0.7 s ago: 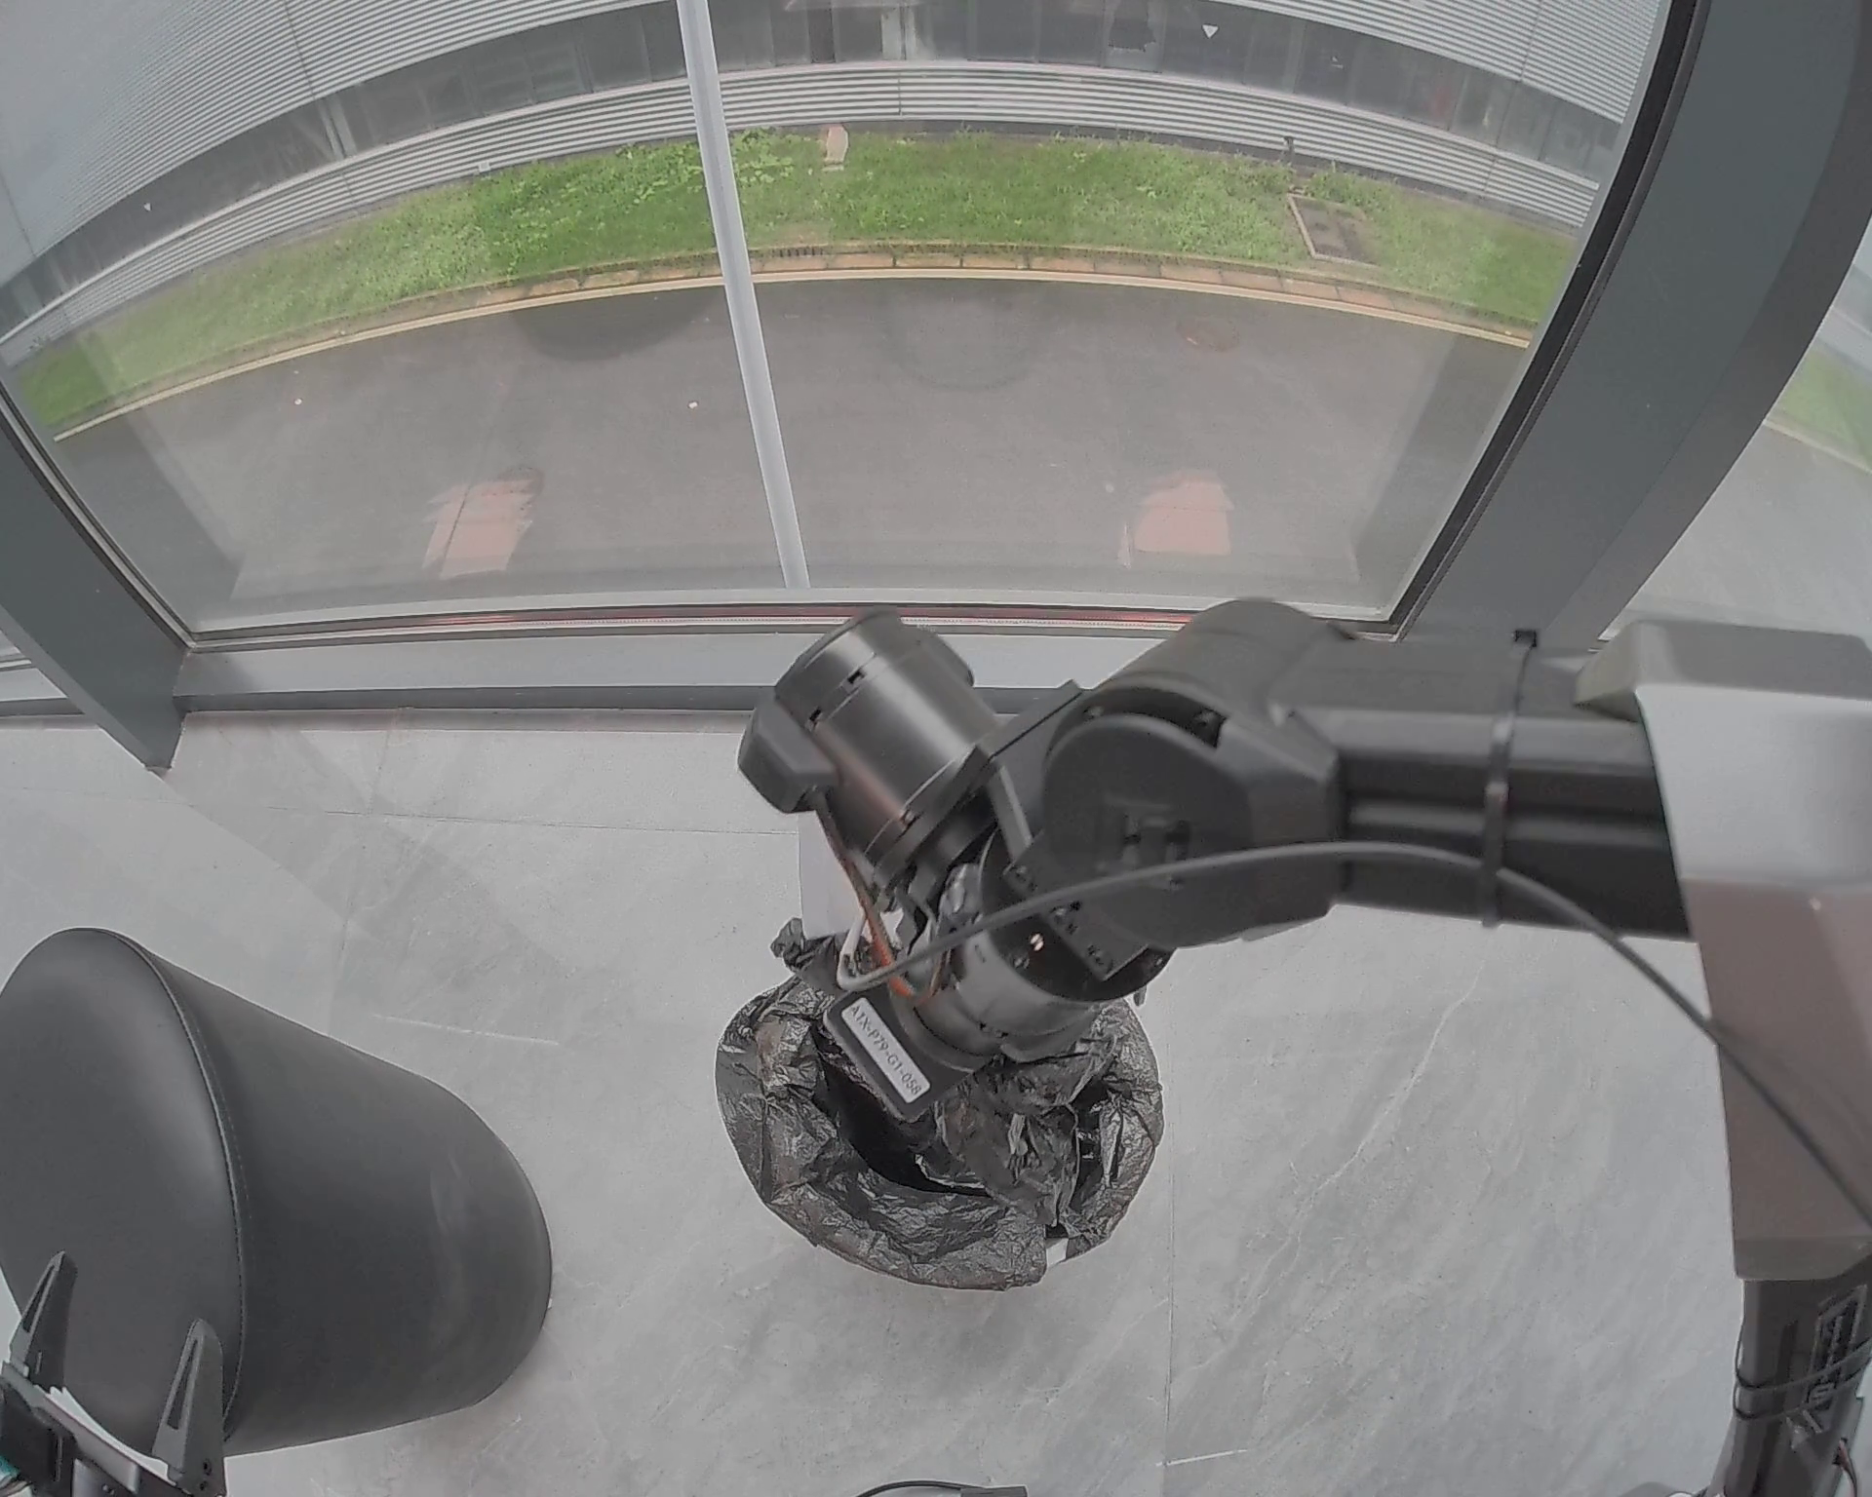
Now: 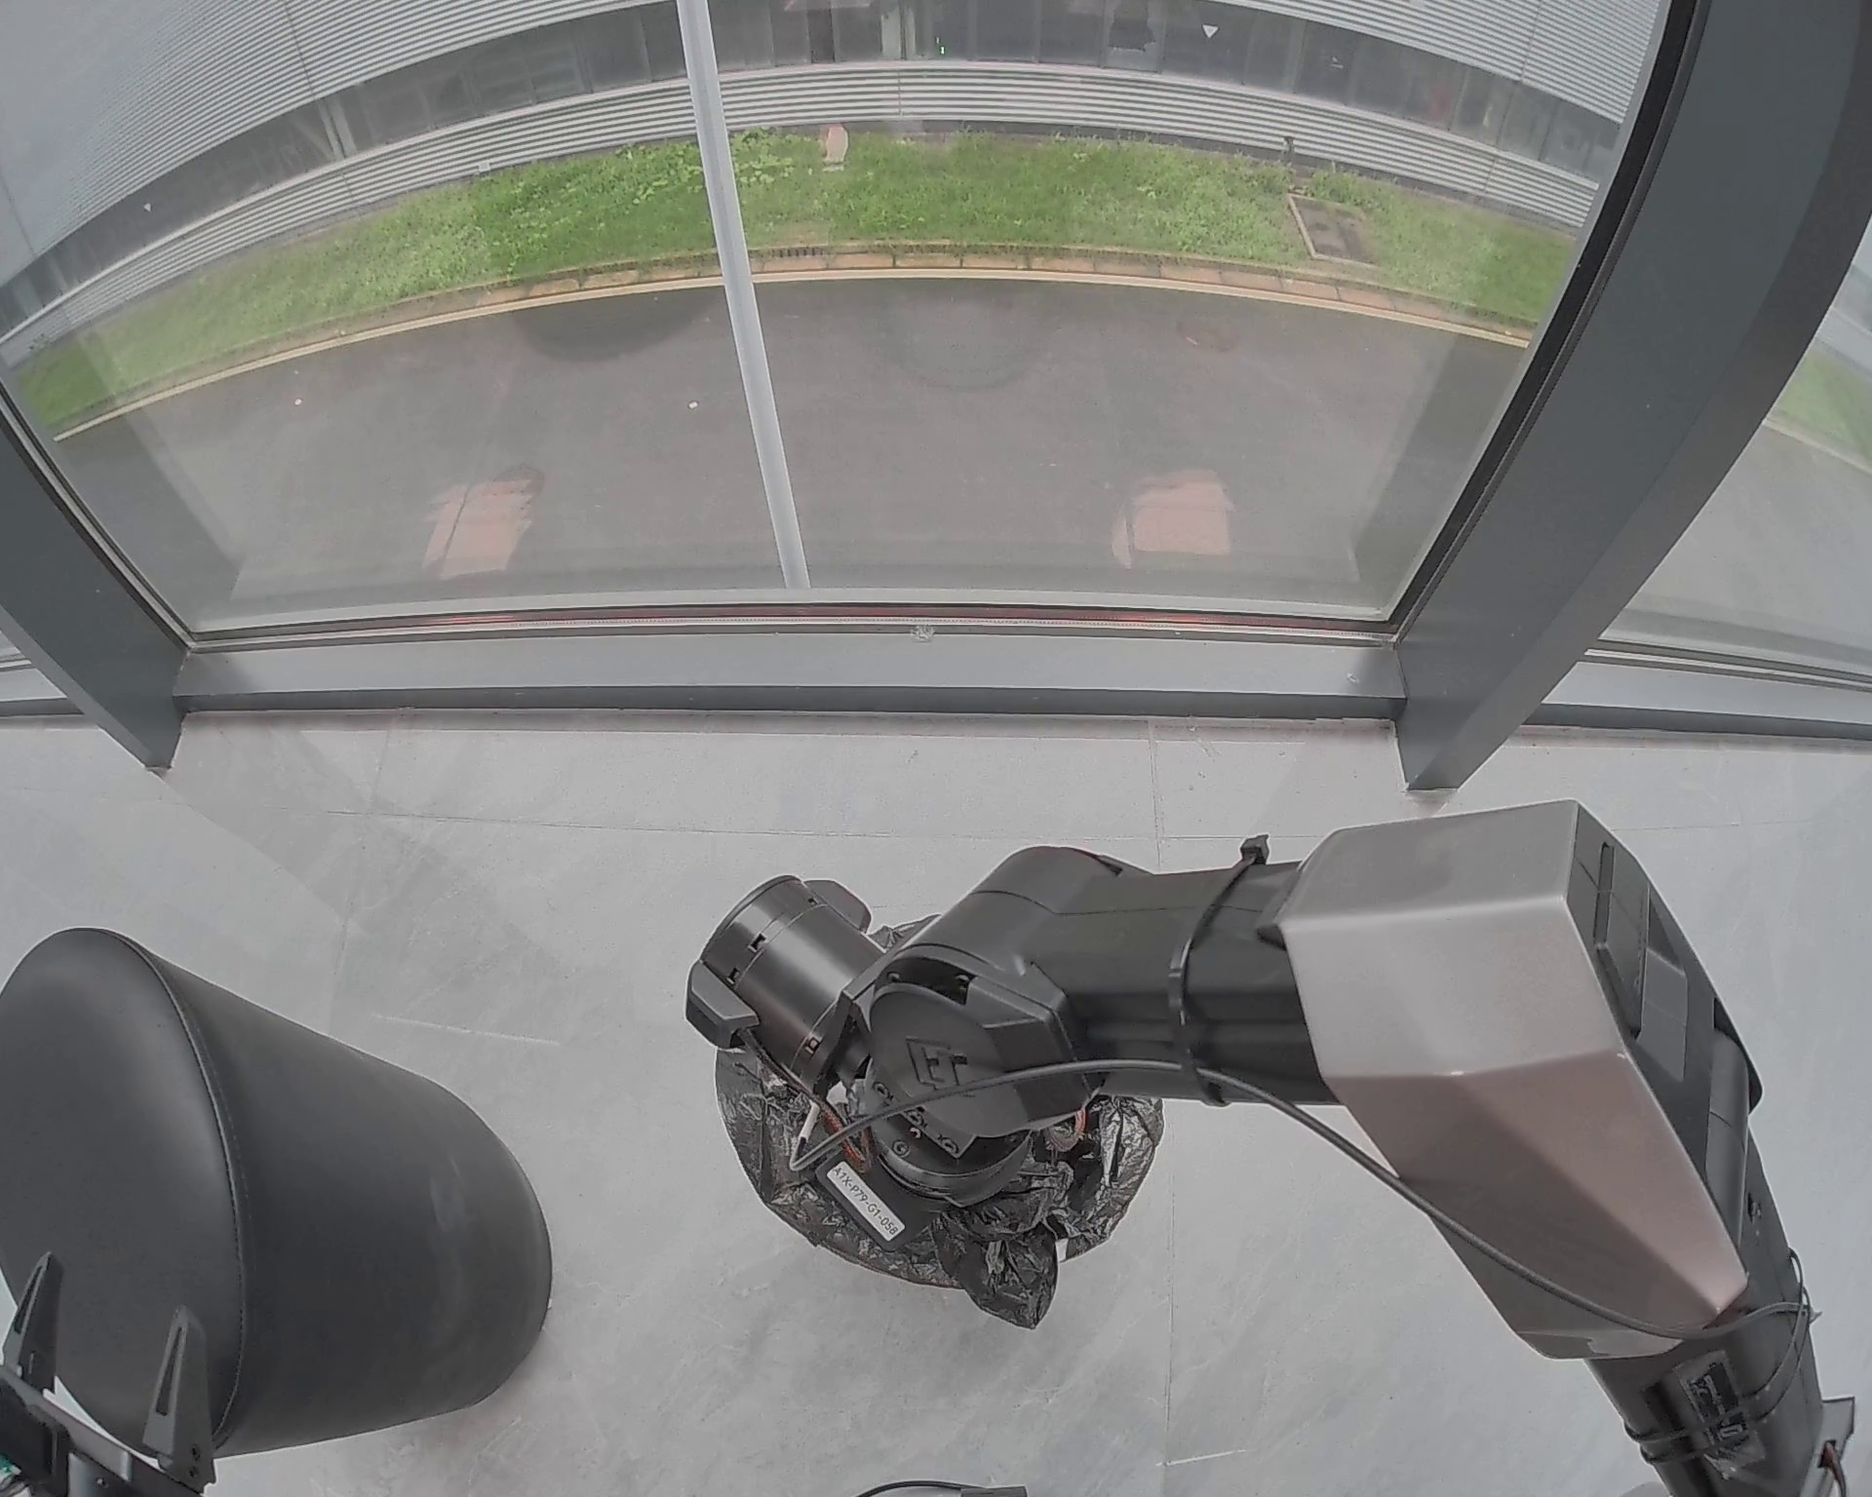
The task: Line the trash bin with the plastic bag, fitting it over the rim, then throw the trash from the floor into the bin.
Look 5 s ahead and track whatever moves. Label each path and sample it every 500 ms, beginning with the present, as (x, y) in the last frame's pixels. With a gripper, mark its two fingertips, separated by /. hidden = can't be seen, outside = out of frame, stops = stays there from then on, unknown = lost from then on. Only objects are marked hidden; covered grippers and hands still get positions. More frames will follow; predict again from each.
black plastic bag: (939, 1126) (952, 1161) (958, 1188) (934, 1176) (916, 1167) stops
round trash bin: (939, 1114) (952, 1156) (958, 1188) (934, 1178) (916, 1170) stops
robot's left gripper: (65, 1264)/(192, 1317) (105, 1283)/(241, 1358) stops
robot's right gripper: (930, 1161)/(943, 1150) (956, 1213)/(967, 1203) (1055, 1269)/(1064, 1259) (1009, 1184)/(1018, 1175) (951, 1166)/(961, 1157) (943, 1172)/(953, 1163) (896, 1215)/(998, 1119) (894, 1237)/(995, 1139) (900, 1212)/(995, 1110) (895, 1125)/(899, 1121) (886, 1130)/(889, 1126)

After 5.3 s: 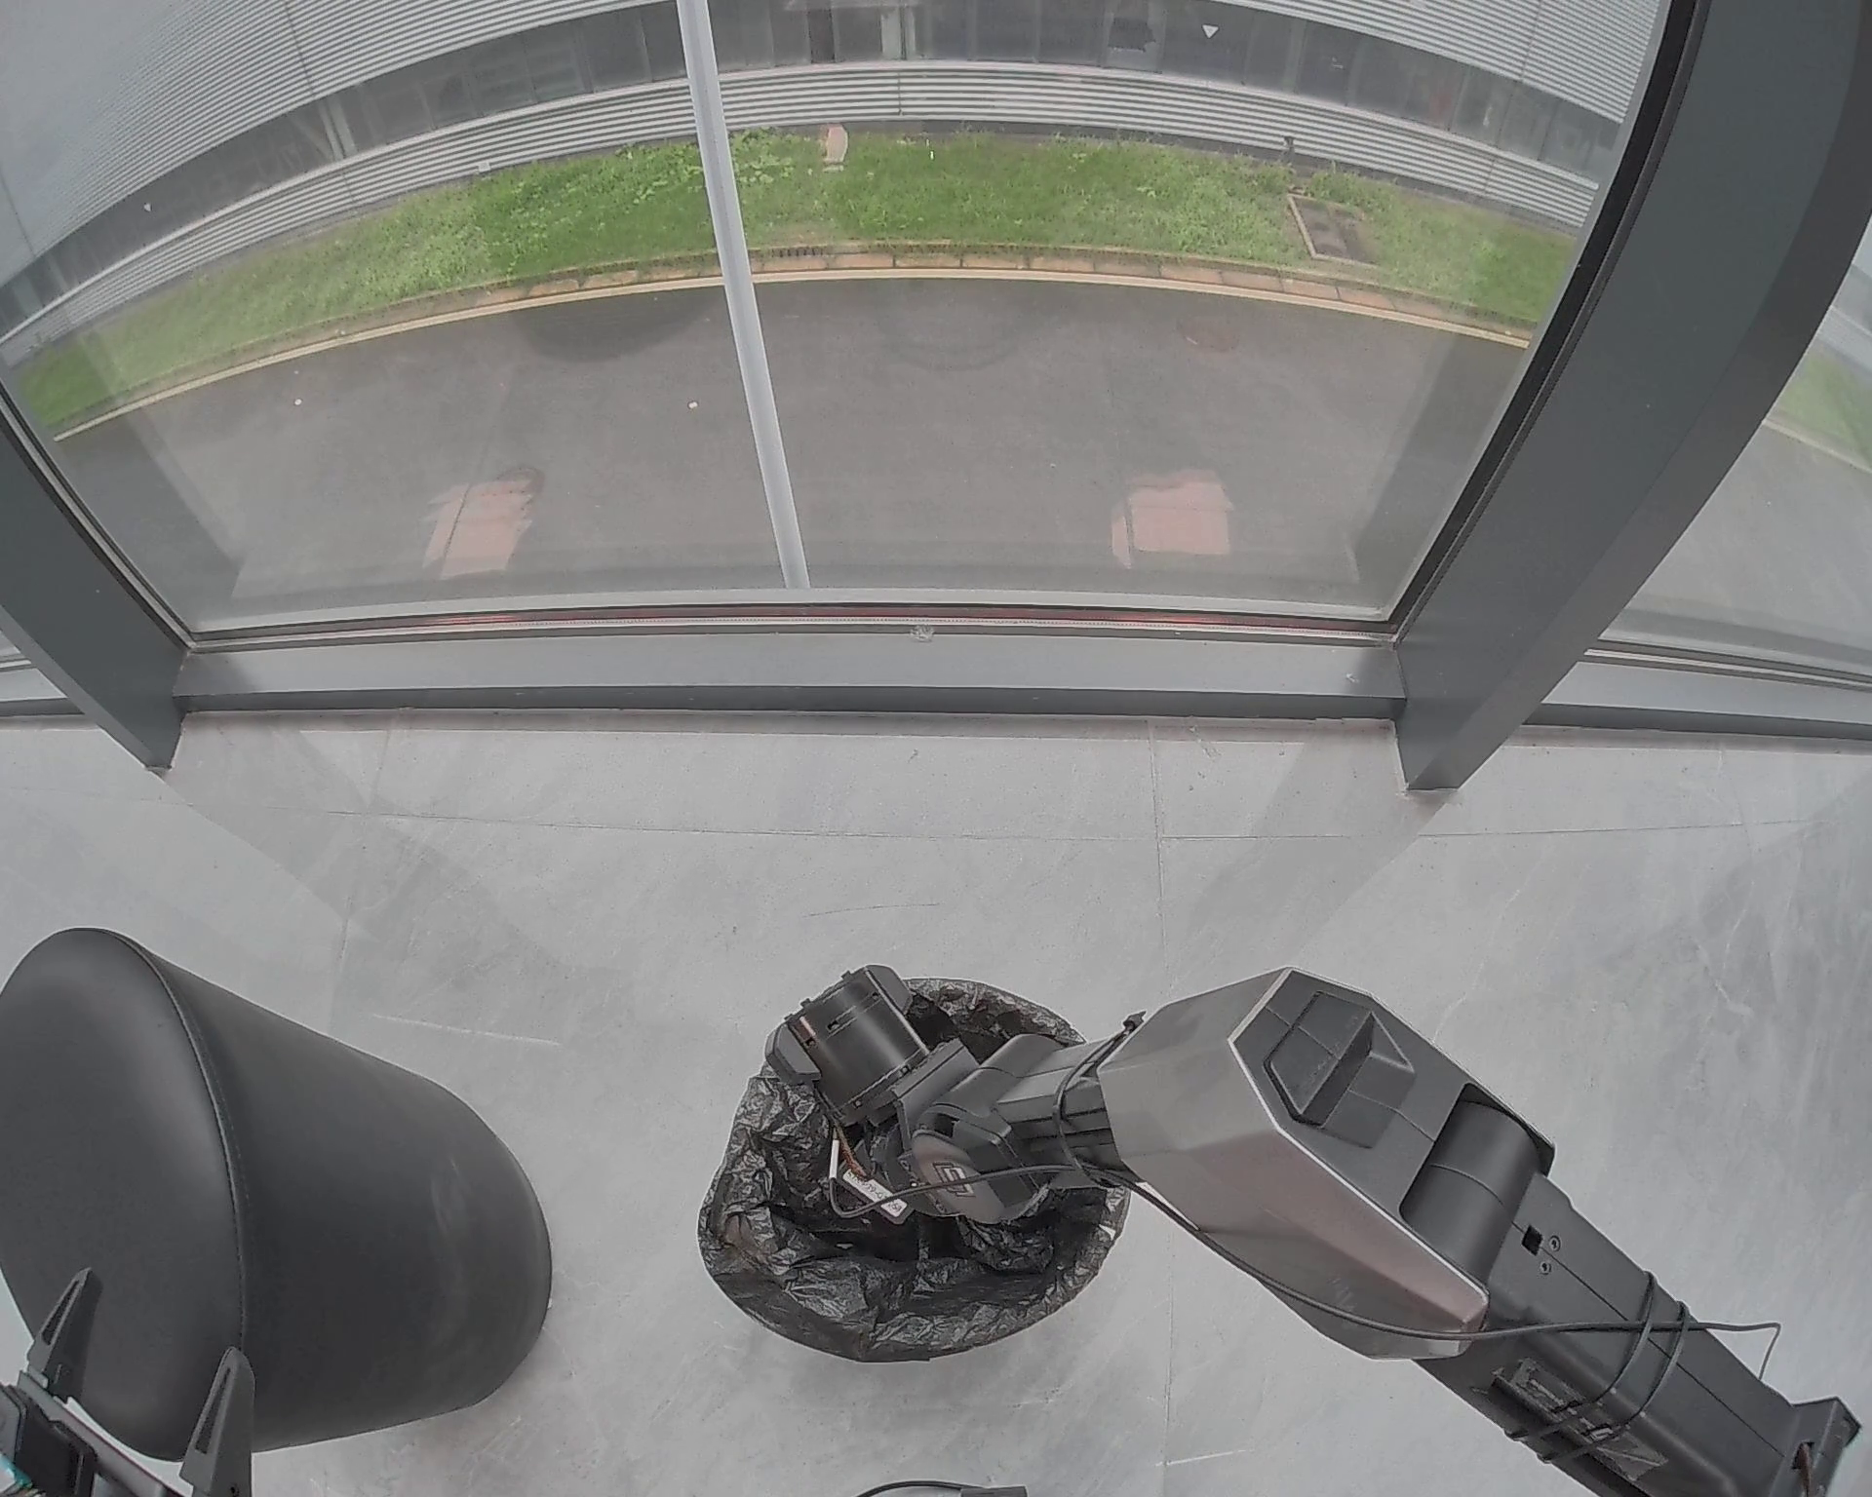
robot's right gripper: (909, 1122)/(912, 1118) (950, 1149)/(953, 1145) (948, 1103)/(951, 1099) (1044, 1093)/(1046, 1088) (1503, 977)/(1505, 970) (1845, 810)/(1848, 805) outside outside outside outside (1837, 1188)/outside

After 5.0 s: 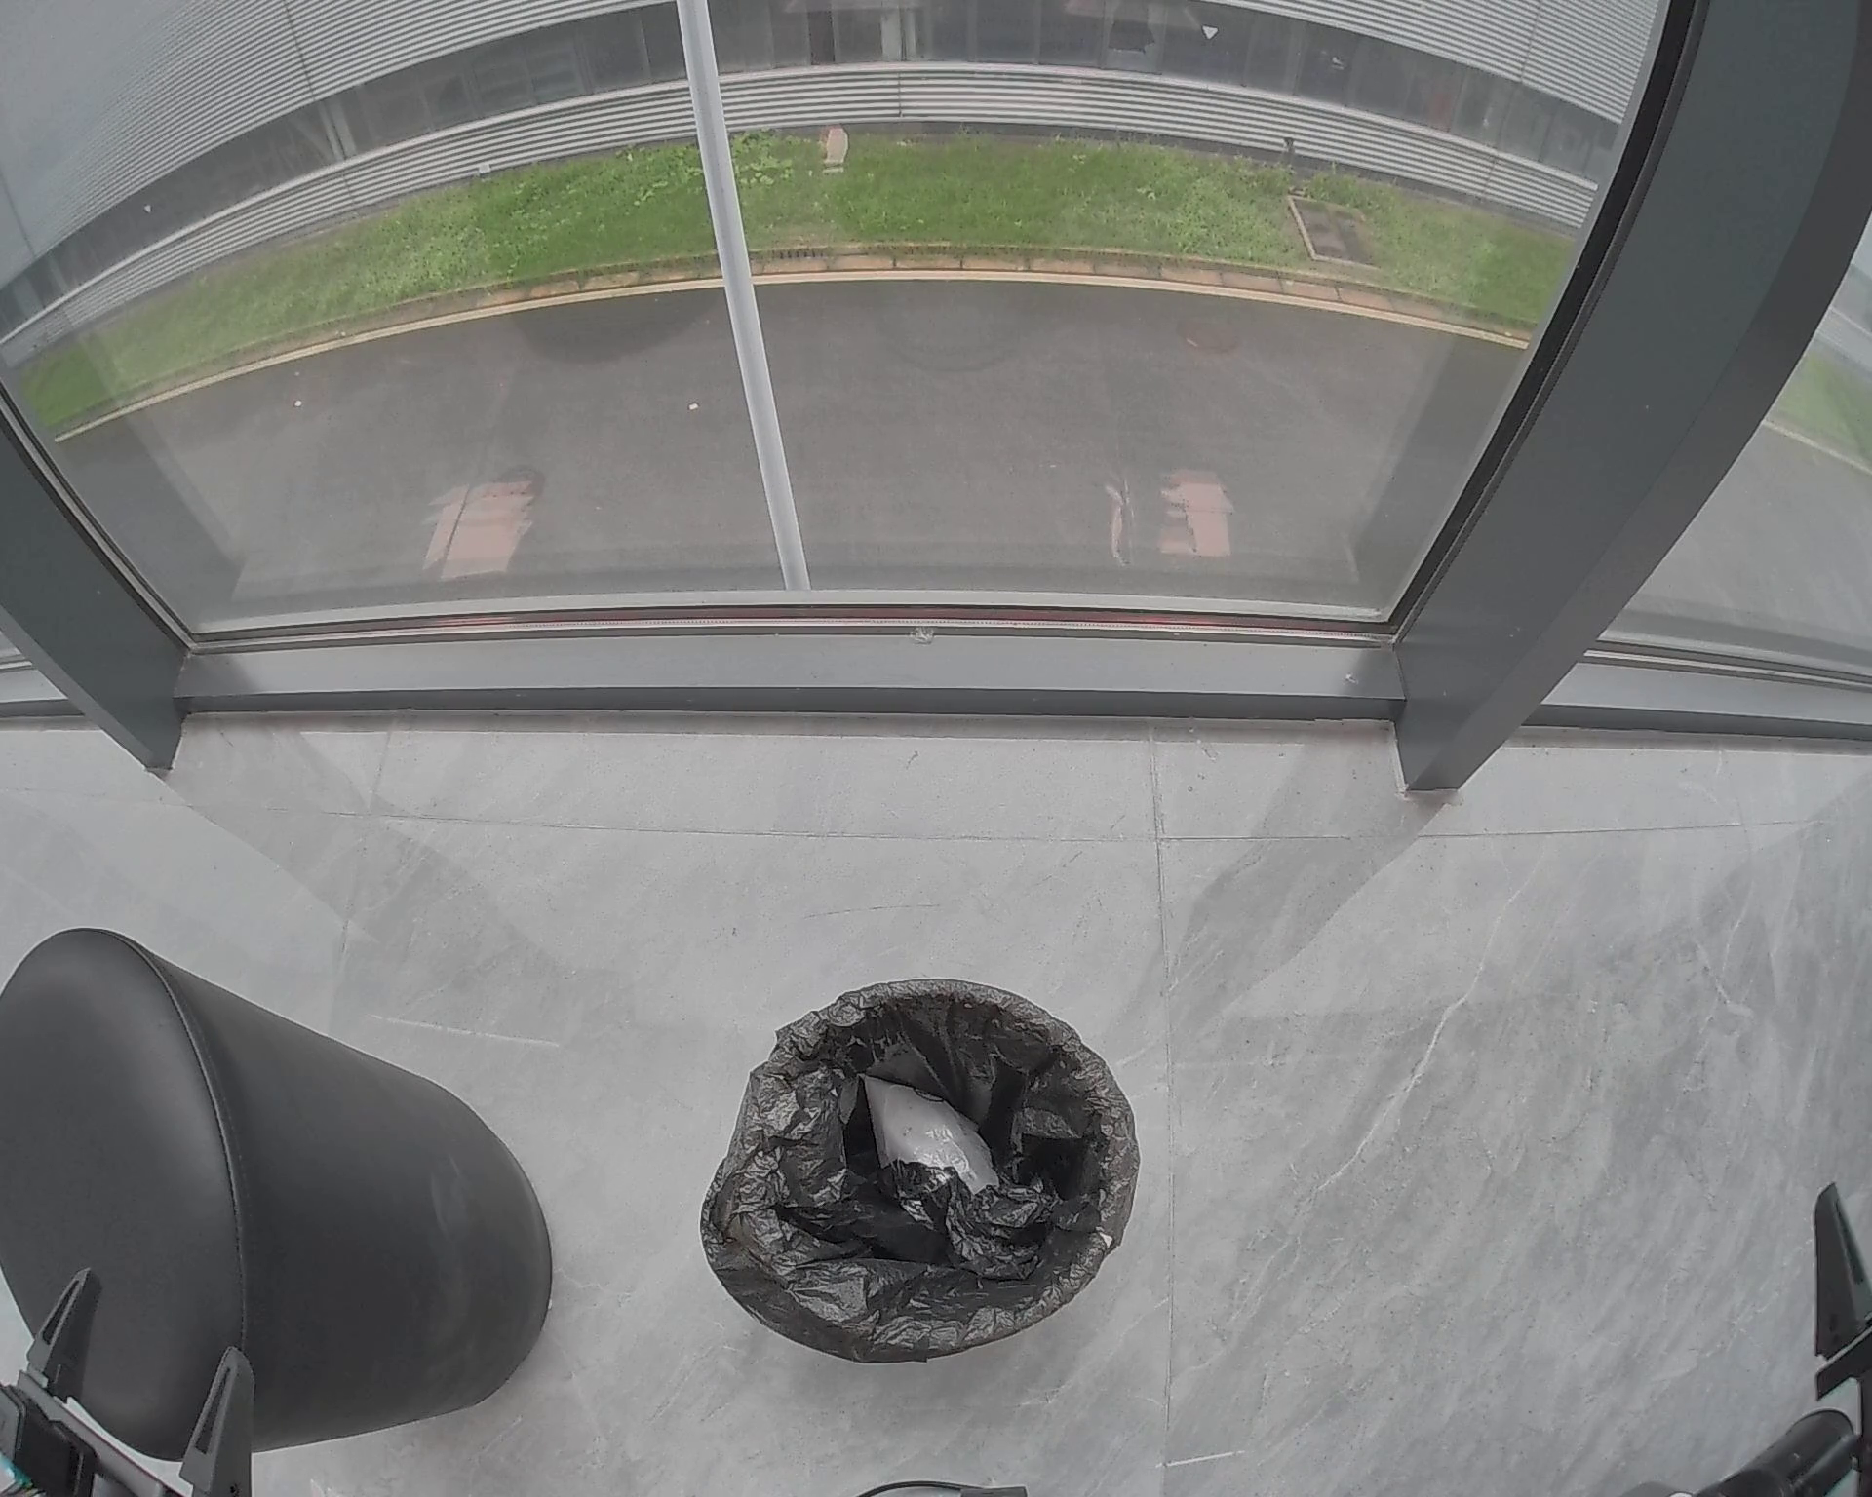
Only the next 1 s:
robot's right gripper: (1837, 1188)/outside (1768, 1254)/(1868, 1181) (1768, 1253)/(1867, 1181)

